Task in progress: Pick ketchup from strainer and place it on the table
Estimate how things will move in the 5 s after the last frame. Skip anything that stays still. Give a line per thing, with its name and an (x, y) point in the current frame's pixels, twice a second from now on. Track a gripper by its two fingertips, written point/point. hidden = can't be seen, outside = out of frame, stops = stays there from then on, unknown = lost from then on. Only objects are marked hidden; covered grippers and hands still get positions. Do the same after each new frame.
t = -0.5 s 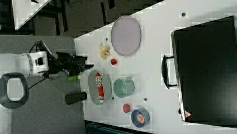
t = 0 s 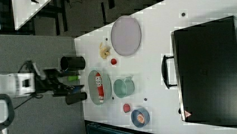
red ketchup bottle: (100, 87) (100, 87) (100, 87) (100, 87) (100, 87) (100, 87) (92, 85) (78, 83) (64, 80) (85, 68) (105, 56)
black robot gripper: (84, 86)/(79, 73) (81, 90)/(77, 81) (77, 93)/(75, 89) (82, 94)/(79, 93) (96, 93)/(93, 92) (104, 90)/(100, 89) (97, 88)/(93, 87) (84, 86)/(80, 85) (71, 84)/(67, 83) (92, 74)/(87, 72) (112, 64)/(107, 61)

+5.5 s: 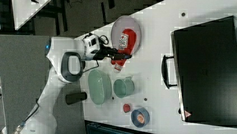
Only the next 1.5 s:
red ketchup bottle: (125, 48) (131, 59) (138, 69) (143, 78)
black robot gripper: (132, 57)/(127, 54) (135, 62)/(128, 58) (137, 67)/(129, 62) (140, 72)/(130, 66)

